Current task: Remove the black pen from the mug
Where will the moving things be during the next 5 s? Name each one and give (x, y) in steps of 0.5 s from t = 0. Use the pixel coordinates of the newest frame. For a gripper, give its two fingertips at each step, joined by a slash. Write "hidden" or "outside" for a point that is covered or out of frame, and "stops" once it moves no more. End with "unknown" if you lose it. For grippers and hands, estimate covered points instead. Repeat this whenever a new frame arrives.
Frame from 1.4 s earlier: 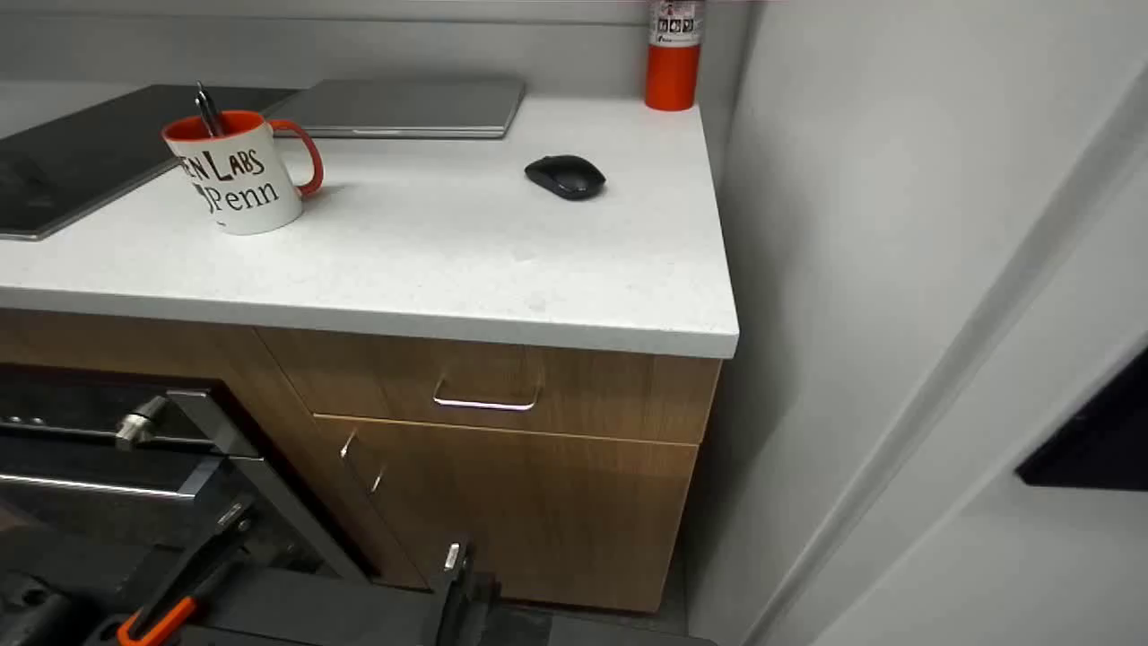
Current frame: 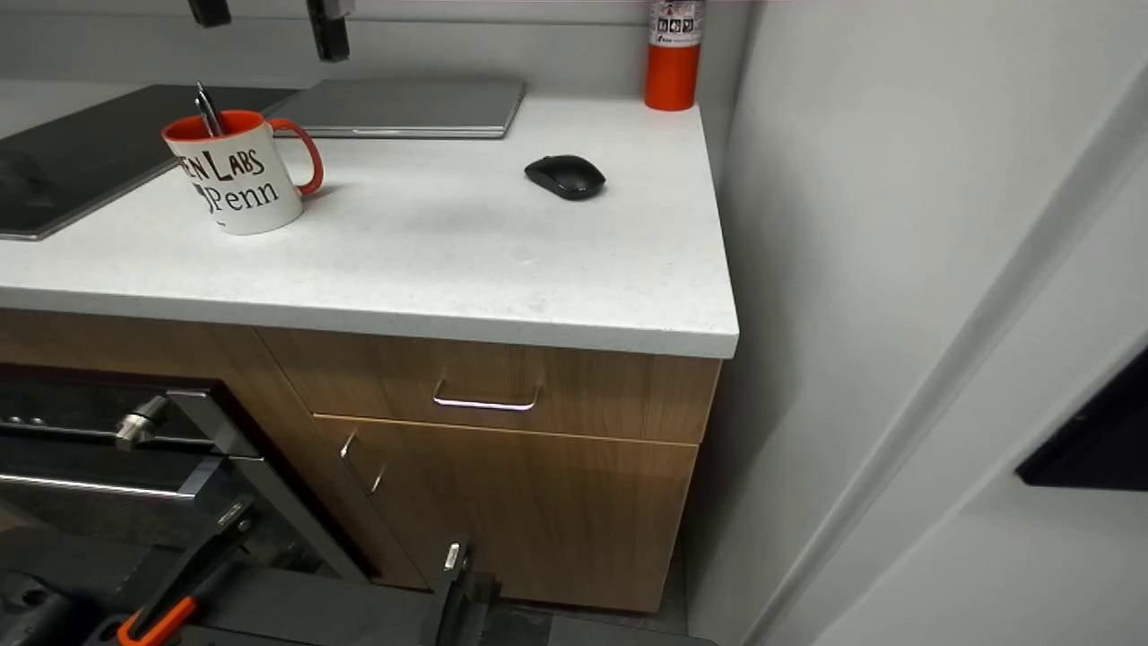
robot gripper: (213, 23)/(334, 57) (156, 15)/(290, 57) (99, 7)/(246, 56) (59, 1)/(216, 55) (53, 0)/(211, 54) (49, 5)/(206, 52) (46, 13)/(200, 50) (42, 20)/(195, 47) (73, 53)/(212, 66) (112, 92)/(235, 90) (159, 100)/(215, 98)

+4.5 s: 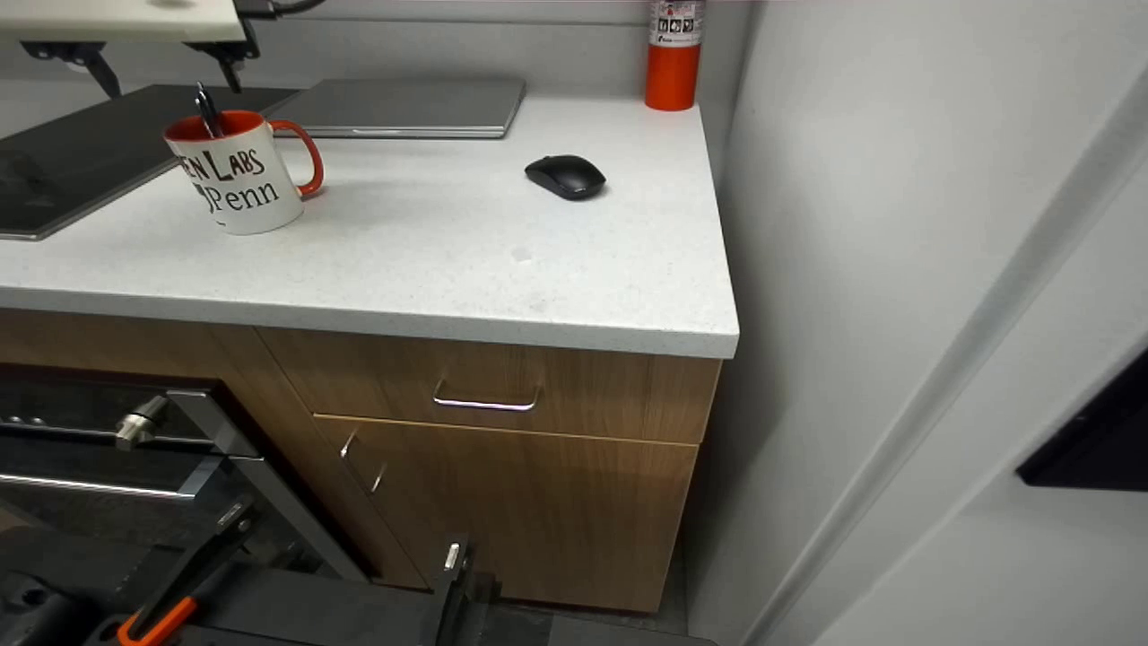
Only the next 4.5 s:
black pen: (222, 147) (222, 147) (214, 151) (228, 150) (228, 145) (212, 131) (201, 76) (283, 135) (365, 194) (409, 226)
white mug with red handle: (239, 172) (239, 172) (217, 174) stops
robot gripper: (115, 95)/(237, 92) (162, 100)/(213, 98) (198, 109)/(212, 109) (216, 104)/(228, 104) (215, 95)/(226, 95) (198, 82)/(209, 82) (189, 28)/(200, 27) (277, 101)/(290, 99) (366, 174)/(381, 170) (413, 214)/(429, 208)

